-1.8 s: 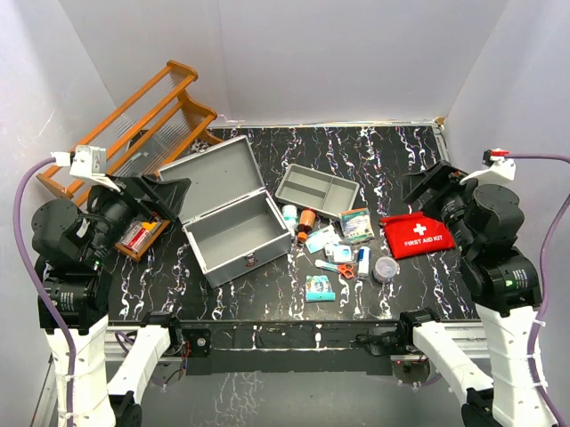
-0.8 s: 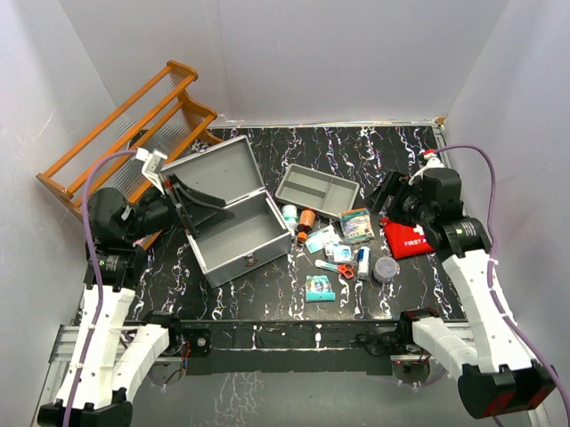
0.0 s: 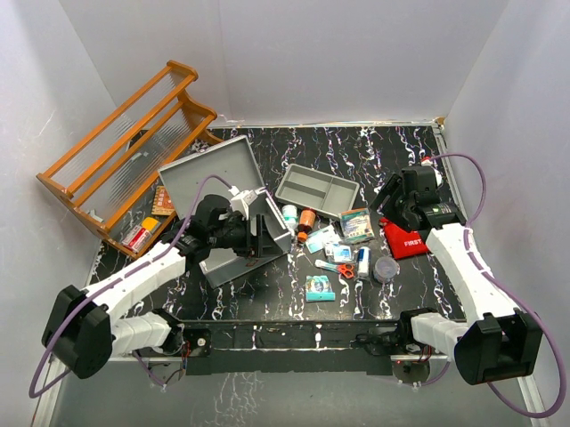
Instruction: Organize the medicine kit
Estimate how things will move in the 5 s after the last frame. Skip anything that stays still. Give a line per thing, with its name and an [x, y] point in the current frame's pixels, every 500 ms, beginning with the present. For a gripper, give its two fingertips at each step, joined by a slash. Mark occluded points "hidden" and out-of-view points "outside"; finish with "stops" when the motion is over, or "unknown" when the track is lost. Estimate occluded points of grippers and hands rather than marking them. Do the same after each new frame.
grey metal medicine case: [225, 212] [211, 199] [201, 192] stops
red first aid pouch: [419, 235] [419, 235] [419, 235] [419, 235] [418, 236] [416, 236] [416, 236] [415, 233] [411, 230] [380, 201] [325, 203]
robot's left gripper: [267, 250]/[282, 251] [257, 233]/[276, 232] [253, 222]/[275, 220] [261, 223]/[283, 222] [270, 220]/[291, 219] [271, 218]/[292, 218] [271, 218]/[293, 217] [271, 219]/[293, 217] [270, 219]/[293, 218] [276, 208]/[299, 205] [272, 194]/[293, 185]
robot's right gripper: [371, 205]/[391, 218] [375, 209]/[396, 223] [391, 219]/[408, 229] [401, 216]/[416, 225] [407, 218]/[419, 226] [408, 221]/[410, 222] [403, 205]/[414, 213] [396, 219]/[402, 224] [396, 216]/[398, 218] [383, 184]/[385, 185] [317, 198]/[319, 198]

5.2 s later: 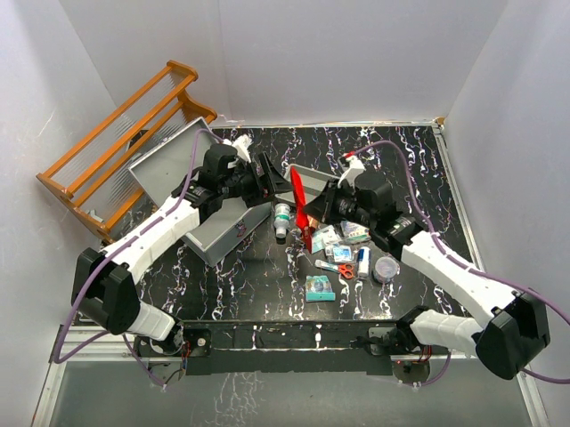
red first aid pouch: [301, 209] [284, 224] [283, 218] [282, 217] [279, 217] [278, 218] [277, 217] [272, 217] [273, 216] [274, 221] [270, 228]
robot's left gripper: [275, 197]/[293, 187] [276, 207]/[279, 205] [274, 206]/[275, 205] [273, 206]/[274, 206] [274, 208]/[276, 207] [274, 207]/[276, 207] [272, 208]/[273, 208] [270, 209]/[273, 207] [262, 217]/[271, 213] [262, 219]/[264, 219] [258, 225]/[259, 225]
robot's right gripper: [302, 208]/[304, 208] [275, 227]/[277, 227] [277, 226]/[286, 225] [280, 226]/[296, 225] [277, 241]/[292, 238] [274, 237]/[291, 235] [282, 226]/[293, 226] [273, 228]/[276, 227] [276, 226]/[279, 226] [284, 230]/[286, 231] [290, 232]/[303, 234]

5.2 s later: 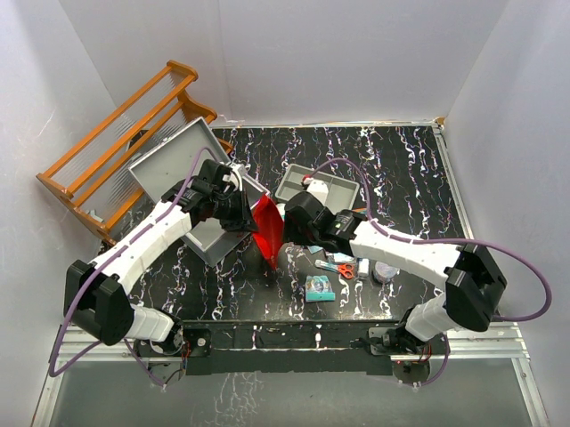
red first aid pouch: [268, 230] [265, 235] [262, 240] [261, 242] [261, 242] [262, 242] [264, 240] [268, 235] [270, 231] stops
clear packet of beige gloves: [356, 226] [356, 226] [356, 226] [356, 226] [355, 226] [353, 224] [344, 217] [321, 206] [285, 215] [283, 223] [281, 227]
robot's right gripper: [283, 234]/[299, 235] [293, 227]/[314, 228] [349, 221]/[372, 230] [335, 228]/[359, 226] [344, 230]/[360, 227] [349, 227]/[351, 227] [349, 209]/[352, 209] [320, 205]/[323, 205] [287, 213]/[289, 213] [294, 226]/[297, 227] [279, 221]/[281, 221]

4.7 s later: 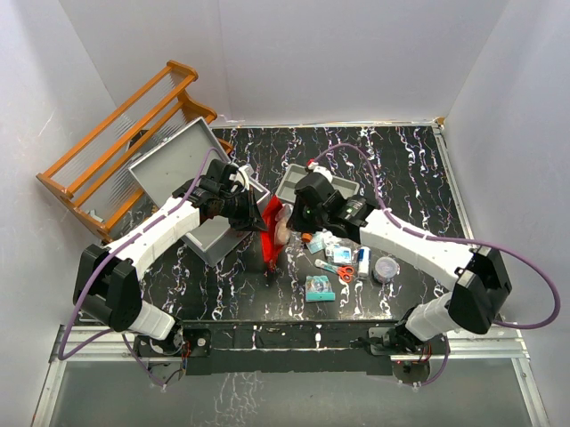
red first aid pouch: [273, 231] [273, 233] [273, 233] [273, 233] [273, 233] [269, 240] [266, 246] [265, 247] [267, 248] [270, 244] [273, 238]
clear packet of beige gloves: [283, 225] [278, 229] [275, 232] [276, 232] [277, 232] [273, 239] [270, 245] [270, 247] [271, 248] hidden hidden
small teal packet: [320, 288] [320, 288] [320, 288] [320, 288] [320, 288] [320, 288] [320, 288] [320, 288] [318, 284] [305, 264] [284, 232]
robot's left gripper: [266, 229]/[267, 229] [267, 229]/[268, 228] [268, 228]/[269, 228] [269, 228]/[270, 228] [269, 229]/[270, 228] [262, 238]/[264, 237] [259, 244]/[261, 243] [260, 244]/[261, 244] [261, 245]/[263, 244] [263, 244]/[264, 243] [267, 234]/[268, 234]
robot's right gripper: [288, 224]/[290, 225] [279, 223]/[282, 223] [277, 226]/[279, 226] [273, 223]/[280, 224] [273, 211]/[284, 212] [304, 228]/[322, 230] [312, 260]/[331, 260] [324, 284]/[338, 283] [321, 281]/[325, 281] [320, 257]/[324, 257] [289, 224]/[292, 224]

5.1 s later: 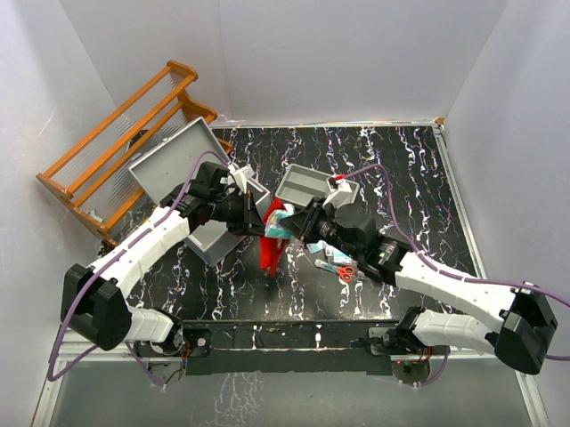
small teal packet: [279, 224] [272, 228] [272, 252] [270, 252] [270, 250] [275, 253] [275, 251] [274, 251] [275, 250] [281, 243] [278, 240]
robot's right gripper: [281, 220]/[284, 220] [272, 221]/[275, 219] [273, 243]/[275, 240] [269, 244]/[275, 233] [271, 239]/[281, 226] [275, 232]/[286, 225] [270, 248]/[287, 246] [263, 255]/[280, 249] [269, 246]/[273, 245] [277, 239]/[280, 239] [275, 234]/[277, 234]

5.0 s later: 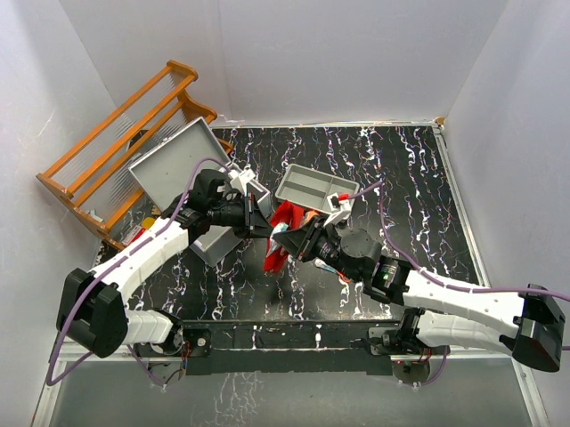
red first aid pouch: [283, 236] [286, 235] [284, 232] [281, 240] [271, 250] [267, 251] stops
clear packet of beige gloves: hidden hidden [288, 233] hidden [273, 257] [269, 256] stops
small teal packet: [278, 239] [286, 244] [280, 248] [282, 253] [275, 260] [269, 262] hidden hidden hidden hidden hidden
robot's left gripper: [277, 235]/[278, 234] [279, 233]/[280, 232] [280, 229]/[281, 229] [277, 236]/[277, 236] [269, 245]/[270, 245] [263, 246]/[264, 246] [261, 248]/[262, 248] stops
robot's right gripper: [275, 234]/[277, 234] [285, 239]/[287, 239] [275, 244]/[282, 244] [276, 246]/[282, 246] [279, 246]/[295, 246] [278, 243]/[291, 243] [286, 233]/[293, 234] [277, 232]/[297, 233] [336, 237]/[353, 241] [328, 249]/[344, 248] [327, 251]/[338, 249]

